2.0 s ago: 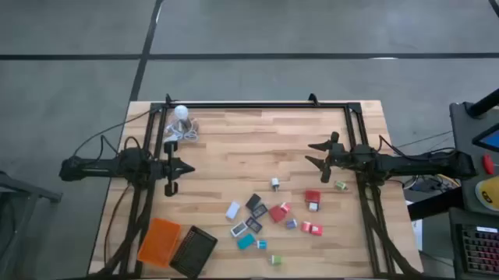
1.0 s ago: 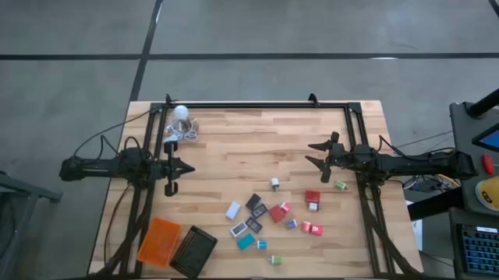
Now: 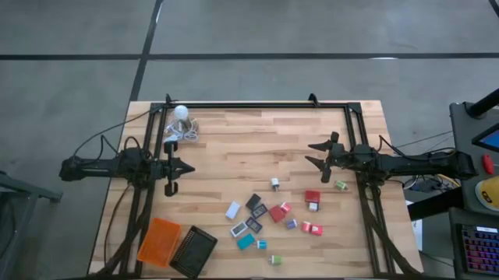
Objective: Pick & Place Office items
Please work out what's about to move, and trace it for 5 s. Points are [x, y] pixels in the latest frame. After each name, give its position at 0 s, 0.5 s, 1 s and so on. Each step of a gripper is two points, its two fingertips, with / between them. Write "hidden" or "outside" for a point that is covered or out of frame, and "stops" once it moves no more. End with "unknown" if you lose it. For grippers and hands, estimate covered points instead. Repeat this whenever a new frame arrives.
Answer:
robot's right gripper: [305, 157]/[307, 146] [305, 156]/[307, 146] [304, 150]/[306, 140] [323, 153]/[330, 147] [323, 166]/[332, 160] [328, 186]/[335, 178] [336, 192]/[342, 183] [338, 193]/[344, 185] [337, 193]/[343, 185] [333, 192]/[340, 184] [333, 185]/[340, 177]

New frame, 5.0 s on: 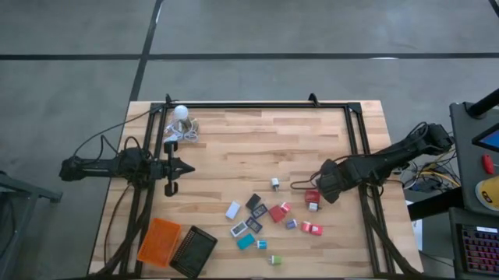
green USB charger: hidden hidden hidden hidden hidden [296, 173] [269, 192] [250, 206] [232, 219] [215, 232] [216, 229]
robot's right gripper: [333, 185]/[340, 177] [335, 189]/[341, 180] [333, 191]/[339, 183] [334, 190]/[338, 185] [332, 186]/[336, 181] [294, 178]/[297, 171] [267, 196]/[266, 187] [244, 208]/[243, 200] [224, 228]/[221, 220] [216, 237]/[213, 229] [213, 239]/[209, 231]

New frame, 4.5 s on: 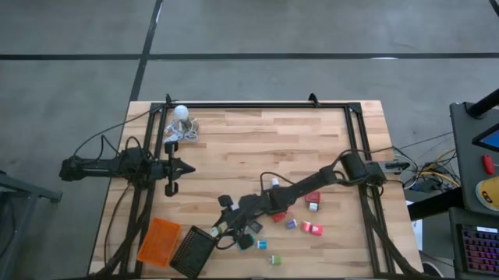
green USB charger: [215, 232] [216, 229] [216, 227] [216, 220] [216, 206] [215, 201] [215, 197] [214, 190] [213, 184] [212, 180] [210, 176]
robot's left gripper: [195, 170]/[195, 170] [195, 170]/[195, 170] [195, 170]/[195, 170] [195, 172]/[195, 172] [194, 170]/[194, 170] [194, 169]/[194, 172] [196, 160]/[193, 171] [200, 165]/[197, 177] [203, 166]/[200, 174] [205, 167]/[203, 174] [207, 168]/[204, 175]
robot's right gripper: [216, 237]/[213, 229] [213, 239]/[209, 231] [217, 233]/[213, 225] [217, 218]/[215, 210] [215, 204]/[215, 196] [216, 204]/[215, 196] [216, 204]/[215, 196] [212, 198]/[212, 190] [213, 184]/[214, 176] [210, 181]/[211, 174] [210, 178]/[210, 170]

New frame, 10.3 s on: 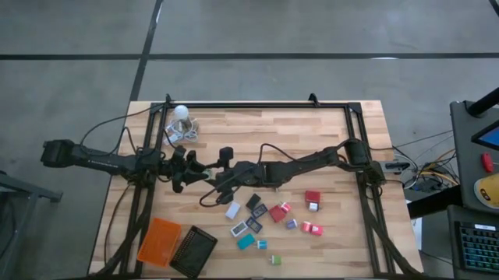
green USB charger: [207, 174] [207, 174] [207, 174] [197, 194] [185, 216] [186, 227] [190, 234] [192, 238] [193, 241] stops
robot's left gripper: [211, 171]/[209, 177] [211, 171]/[209, 177] [211, 172]/[208, 177] [201, 196]/[195, 201] [188, 218]/[180, 223] [193, 232]/[185, 238] [195, 234]/[188, 241] [196, 238]/[189, 245] [198, 242]/[191, 249] stops
robot's right gripper: [204, 179]/[204, 166] [204, 179]/[205, 164] [219, 177]/[220, 162] [232, 180]/[235, 165] [234, 179]/[236, 164] [234, 177]/[236, 163] [234, 178]/[237, 162] [235, 173]/[238, 158] [241, 152]/[247, 139] stops

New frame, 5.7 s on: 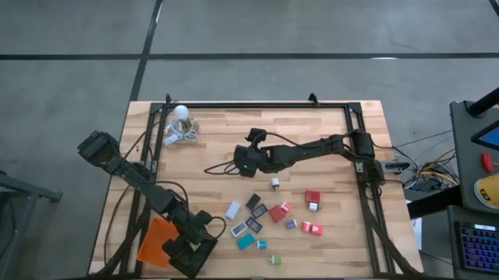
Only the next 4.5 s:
robot's left gripper: [199, 244]/[192, 251] [197, 246]/[190, 252] [199, 247]/[191, 253] [201, 246]/[191, 255] [201, 245]/[190, 256] [206, 240]/[194, 252] [216, 198]/[211, 214] [216, 193]/[213, 208] [218, 181]/[217, 196] [218, 180]/[217, 195]
robot's right gripper: [241, 152]/[246, 138] [241, 152]/[246, 138] [241, 152]/[246, 138] [241, 152]/[246, 138] [241, 152]/[246, 138] [241, 152]/[246, 138] [241, 152]/[246, 138] [239, 151]/[243, 137] [231, 149]/[240, 136] [235, 152]/[243, 139]

